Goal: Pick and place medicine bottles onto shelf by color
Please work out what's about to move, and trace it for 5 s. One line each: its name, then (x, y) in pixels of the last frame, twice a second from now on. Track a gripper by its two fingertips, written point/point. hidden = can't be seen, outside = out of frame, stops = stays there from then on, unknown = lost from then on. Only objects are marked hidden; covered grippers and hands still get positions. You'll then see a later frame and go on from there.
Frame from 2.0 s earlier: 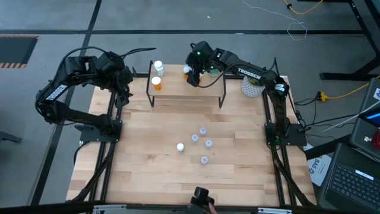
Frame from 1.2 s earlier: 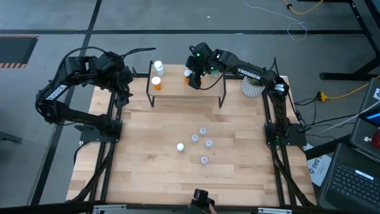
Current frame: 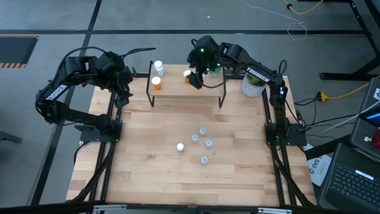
robot's left gripper: (130, 83)/(133, 95) (130, 83)/(133, 95) (130, 83)/(133, 95) (129, 84)/(132, 95) (129, 84)/(132, 95) (130, 83)/(134, 94) (139, 90)/(141, 102) (156, 102)/(154, 114) (166, 106)/(164, 118) (170, 108)/(167, 120) (162, 105)/(159, 116)
robot's right gripper: (186, 78)/(190, 69) (196, 106)/(197, 96) (204, 124)/(203, 114) (209, 139)/(205, 128) (224, 141)/(223, 130) (216, 154)/(215, 144) (207, 158)/(206, 148) (207, 154)/(208, 144) (208, 149)/(211, 139) (207, 146)/(210, 138) (204, 142)/(206, 137)

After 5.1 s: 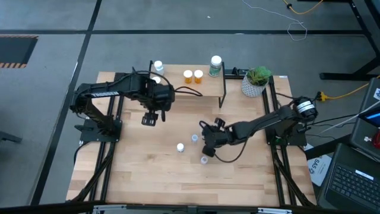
robot's left gripper: (160, 103)/(157, 115) (158, 95)/(156, 107) (157, 94)/(156, 105) (157, 94)/(156, 105) (157, 94)/(156, 106) (151, 95)/(150, 107) (151, 95)/(150, 107) (152, 95)/(151, 107) (152, 95)/(151, 107) (149, 91)/(148, 103) (148, 88)/(148, 100)
robot's right gripper: (203, 138)/(205, 134) (210, 97)/(213, 92) (214, 87)/(217, 83) (213, 82)/(220, 77) (208, 88)/(216, 81) (200, 131)/(202, 121) (202, 135)/(205, 126) (201, 133)/(205, 124) (199, 130)/(201, 125) (199, 97)/(201, 92) (202, 87)/(205, 83)

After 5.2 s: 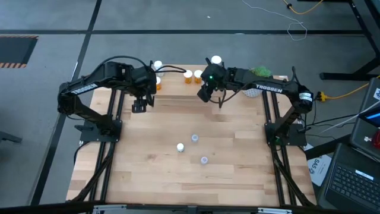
robot's right gripper: (202, 86)/(207, 81) (193, 89)/(199, 81) (193, 142)/(193, 131) (195, 143)/(196, 133) (193, 144)/(194, 134) (194, 139)/(195, 134) (189, 109)/(191, 104) (192, 89)/(194, 85) (190, 89)/(196, 80) (193, 98)/(200, 87) (205, 152)/(206, 138)

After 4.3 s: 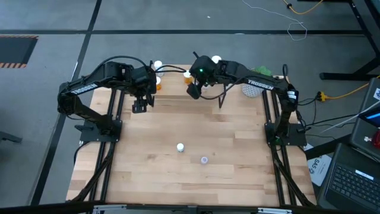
small clear bottle: (204, 160) hidden hidden hidden hidden hidden hidden (218, 160) hidden hidden hidden
robot's right gripper: (188, 86)/(195, 76) (204, 131)/(208, 118) (202, 165)/(203, 151) (203, 167)/(204, 154) (202, 162)/(204, 151) (201, 155)/(202, 150) (195, 129)/(196, 125) (198, 118)/(198, 117) (222, 152)/(223, 149) (226, 170)/(228, 163) (217, 169)/(219, 159)

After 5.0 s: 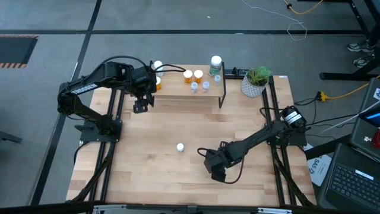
small clear bottle: hidden hidden hidden hidden hidden (200, 114) (183, 102) (176, 93) (177, 88) stops
robot's right gripper: (217, 169)/(219, 159) (217, 169)/(221, 160) (224, 164)/(229, 157) (223, 162)/(228, 156) (216, 144)/(219, 140) (207, 110)/(212, 107) (178, 99)/(182, 95) (172, 92)/(176, 88) (174, 87)/(178, 84) (176, 87)/(180, 84) (174, 87)/(182, 82)

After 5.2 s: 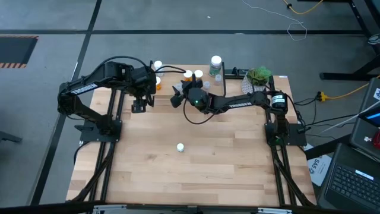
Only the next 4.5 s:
robot's left gripper: (147, 88)/(147, 100) (147, 88)/(147, 100) (145, 89)/(146, 101) (145, 89)/(146, 101) (137, 94)/(138, 106) (135, 100)/(137, 110) (153, 113)/(151, 123) (154, 115)/(152, 126) (155, 121)/(152, 132) (154, 121)/(152, 132)
robot's right gripper: (173, 86)/(181, 81) (170, 88)/(178, 81) (183, 124)/(188, 114) (197, 153)/(199, 143) (186, 154)/(188, 145) (181, 153)/(183, 144) (181, 154)/(182, 144) (175, 154)/(175, 145) (182, 153)/(183, 144) (178, 151)/(179, 141)

